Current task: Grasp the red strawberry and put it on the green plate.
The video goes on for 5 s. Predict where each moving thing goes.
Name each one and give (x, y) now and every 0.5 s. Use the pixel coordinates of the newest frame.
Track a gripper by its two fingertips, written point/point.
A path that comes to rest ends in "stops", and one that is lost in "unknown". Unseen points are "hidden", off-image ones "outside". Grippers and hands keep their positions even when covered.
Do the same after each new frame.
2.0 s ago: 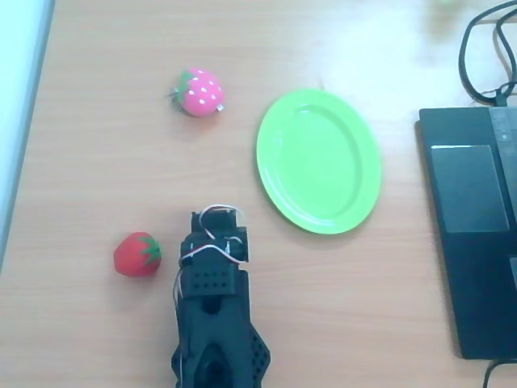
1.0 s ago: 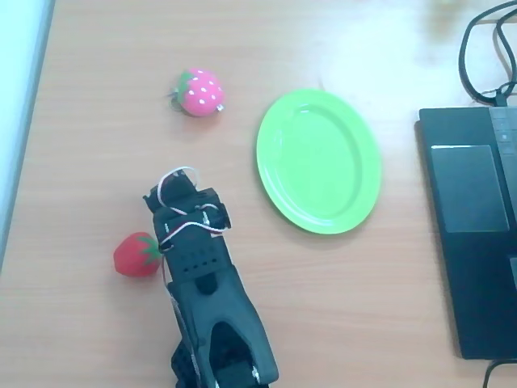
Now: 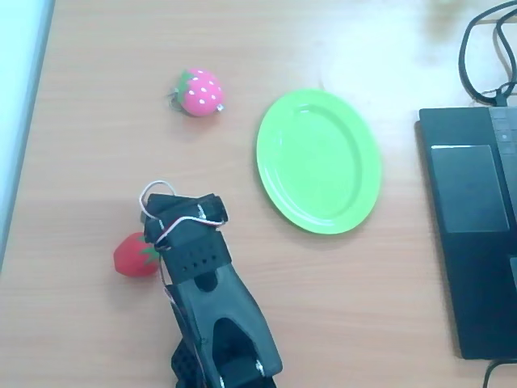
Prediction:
red strawberry: (137, 255) (137, 255) (137, 255) (137, 254) (138, 254) (142, 253) (146, 250) (145, 248) (148, 246) (152, 244) (155, 241)
gripper: (185, 228)/(148, 223) (180, 255)/(128, 262) (174, 259)/(121, 266) (171, 258)/(119, 257) (171, 265)/(121, 265) (170, 266)/(127, 265) (168, 266)/(123, 265) (166, 259)/(116, 256) (166, 248)/(118, 239) (170, 253)/(126, 245) (169, 248)/(128, 239)

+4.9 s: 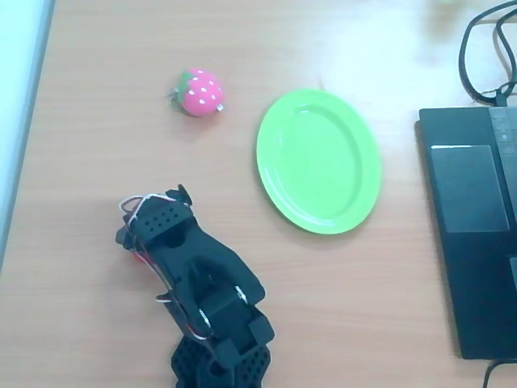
red strawberry: (154, 242) (156, 240) hidden hidden (147, 233) (147, 231) (149, 230) stops
gripper: (168, 250)/(126, 242) (168, 247)/(132, 239) (167, 246)/(141, 240) (170, 242)/(134, 231) (171, 231)/(122, 213) (170, 232)/(120, 214) (169, 229)/(121, 211) (170, 231)/(125, 215) (169, 229)/(128, 215) (169, 230)/(134, 217) (169, 227)/(137, 215)

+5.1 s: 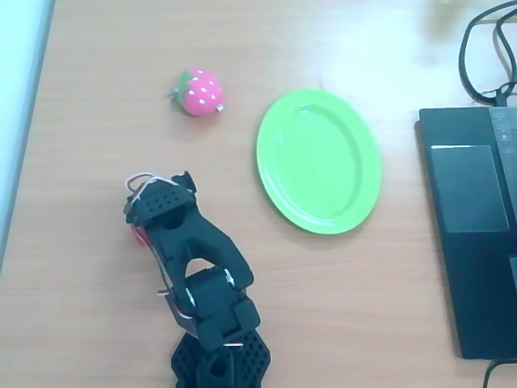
red strawberry: (153, 227) (155, 226) (155, 218) hidden hidden hidden (269, 136) (287, 138) (305, 146) (320, 150) (318, 148)
gripper: (169, 227)/(137, 215) (169, 226)/(139, 214) (169, 220)/(141, 208) (164, 191)/(138, 175) (196, 161)/(178, 138) (243, 155)/(237, 133) (275, 145)/(272, 124) (296, 148)/(296, 128) (316, 163)/(319, 143) (322, 163)/(327, 138) (322, 163)/(328, 130)

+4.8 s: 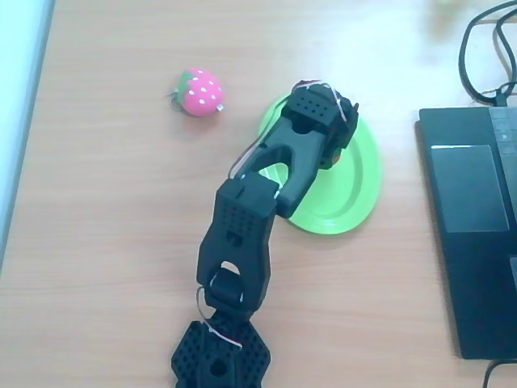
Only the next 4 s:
gripper: (322, 163)/(328, 132) (318, 163)/(324, 126) (314, 158)/(320, 114) (249, 121)/(248, 118) (207, 134)/(206, 133) (201, 179)/(201, 179) (207, 222)/(207, 221) (212, 246)/(212, 245) (213, 246)/(213, 245)

